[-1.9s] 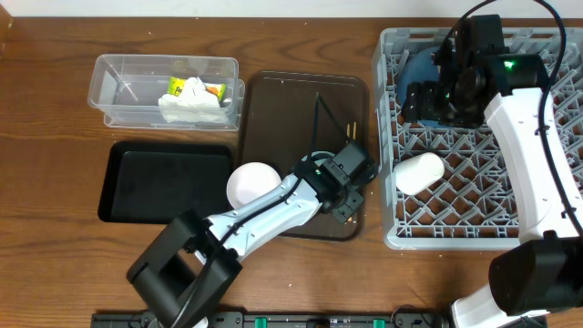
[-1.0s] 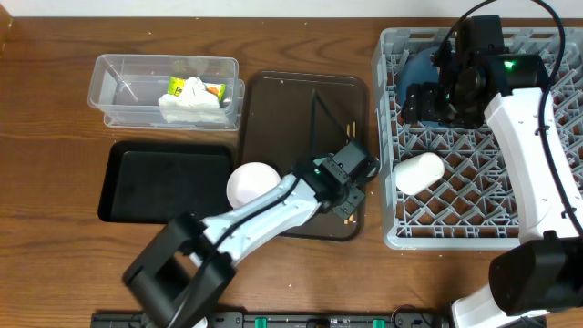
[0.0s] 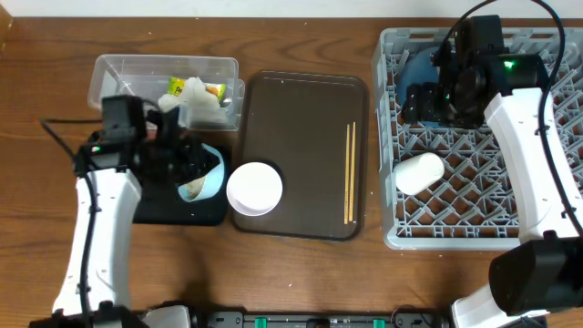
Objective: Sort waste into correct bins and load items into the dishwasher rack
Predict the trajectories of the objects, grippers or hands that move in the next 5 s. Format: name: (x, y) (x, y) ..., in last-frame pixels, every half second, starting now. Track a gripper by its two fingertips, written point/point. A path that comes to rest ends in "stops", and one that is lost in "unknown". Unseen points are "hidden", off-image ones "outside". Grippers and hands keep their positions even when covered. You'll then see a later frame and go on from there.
light blue bowl: (201, 173) (203, 171) (201, 166) (187, 166) (183, 167) (200, 153) (223, 135) (265, 128) (285, 140) (291, 146) (290, 146)
robot's left gripper: (217, 160)/(218, 160) (204, 155)/(205, 155) (194, 147)/(193, 147) (174, 147)/(173, 146) (170, 147)/(169, 146) (166, 146)/(165, 145) (208, 130)/(208, 129) (296, 133)/(297, 133) (298, 150)/(300, 150) (294, 142)/(318, 148) (195, 131)/(226, 123)
robot's right gripper: (403, 113)/(442, 117) (403, 114)/(442, 118) (403, 114)/(442, 118) (403, 114)/(442, 118) (403, 115)/(442, 119) (403, 115)/(442, 119) (403, 115)/(442, 119) (403, 115)/(442, 119) (403, 116)/(443, 120) (398, 110)/(436, 114) (321, 107)/(355, 103)

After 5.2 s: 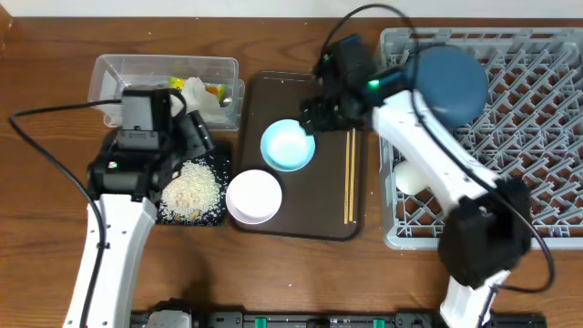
light blue bowl: (288, 145) (291, 148) (294, 148) (366, 142) (454, 135) (542, 128) (536, 128) (530, 131) (527, 133) hidden hidden
robot's right gripper: (300, 125)/(331, 120) (313, 141)/(317, 141) (316, 143)/(316, 143) (459, 106)/(459, 106) (581, 158)/(581, 158) (555, 120)/(555, 120) (548, 121)/(548, 121) (543, 126)/(543, 126) (537, 120)/(537, 120) (544, 114)/(544, 114) (532, 100)/(532, 100)

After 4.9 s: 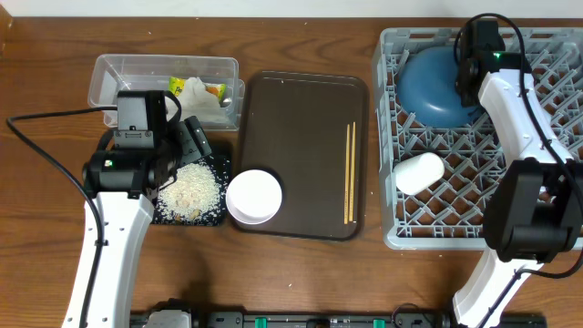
light blue bowl: hidden (501, 143) (496, 140) (489, 137) stops
pale pink bowl: (254, 197) (254, 197) (254, 197) (254, 197) (254, 197) (254, 197) (254, 197) (259, 199) (278, 197) (354, 180) (429, 176)
robot's right gripper: (536, 99)/(536, 99) (508, 111)/(512, 107) (472, 125)/(508, 93) (457, 108)/(496, 78) (402, 70)/(438, 55) (294, 145)/(320, 136) (278, 181)/(296, 177) (282, 192)/(284, 191) (291, 194)/(291, 194) (351, 165)/(351, 165) (547, 215)/(547, 215)

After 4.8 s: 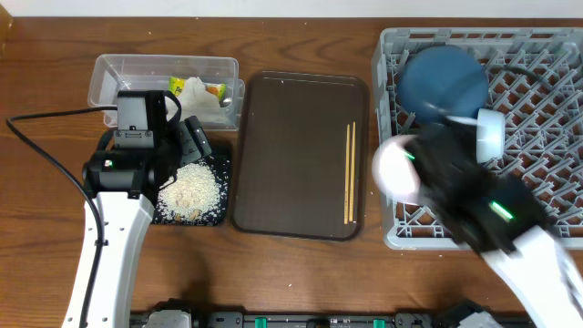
pale pink bowl: (400, 169) (473, 187) (541, 194) (543, 176) (526, 181) (527, 181) (534, 174) (541, 167) (526, 176) (511, 186) hidden
robot's right gripper: (451, 173)/(451, 173) outside (572, 193)/(572, 193) (565, 161)/(565, 161) (554, 164)/(554, 164) (551, 149)/(551, 149) (563, 148)/(563, 148) (550, 147)/(550, 147) (530, 147)/(530, 147) (500, 178)/(533, 145) (478, 157)/(523, 130)

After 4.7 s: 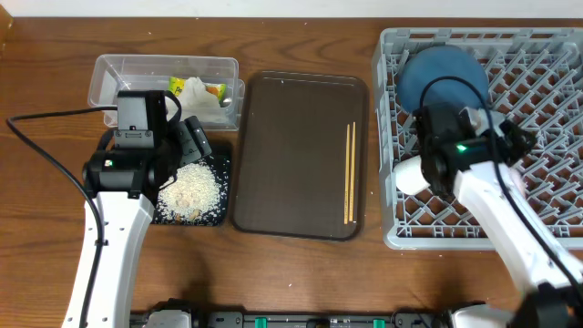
pale pink bowl: (506, 190) hidden hidden hidden hidden hidden (492, 200) (492, 200) (492, 200) (492, 200) hidden
wooden chopstick: (347, 174) (347, 174) (347, 174) (347, 174) (347, 174) (347, 174) (347, 174) (346, 174) (345, 174) (349, 158) (362, 119)
robot's right gripper: (494, 166)/(534, 138) (457, 160)/(501, 132) (407, 148)/(458, 125) (336, 124)/(381, 112) (295, 136)/(336, 126) (318, 139)/(346, 136) (333, 156)/(356, 155) (340, 165)/(352, 165) (344, 168)/(347, 168) (346, 167)/(346, 167) (369, 96)/(369, 96)

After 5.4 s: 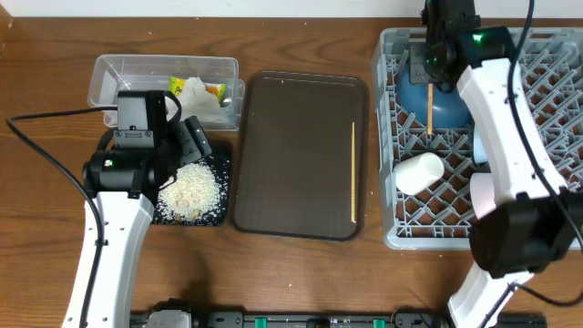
wooden chopstick: (430, 85) (419, 83) (403, 96) (397, 104) (398, 108) stops
wooden chopstick: (353, 172) (353, 172) (353, 172) (353, 172) (353, 172) (353, 172) (353, 172) (345, 172) (341, 172) (377, 129) (414, 86)
robot's right gripper: (428, 67)/(428, 67) (417, 66)/(418, 66) (406, 64)/(410, 64) (391, 73)/(409, 72) (324, 114)/(343, 109) (333, 161)/(351, 158) (343, 172)/(359, 169) (343, 172)/(345, 172) (340, 167)/(340, 167) (410, 70)/(410, 70) (411, 77)/(411, 77)

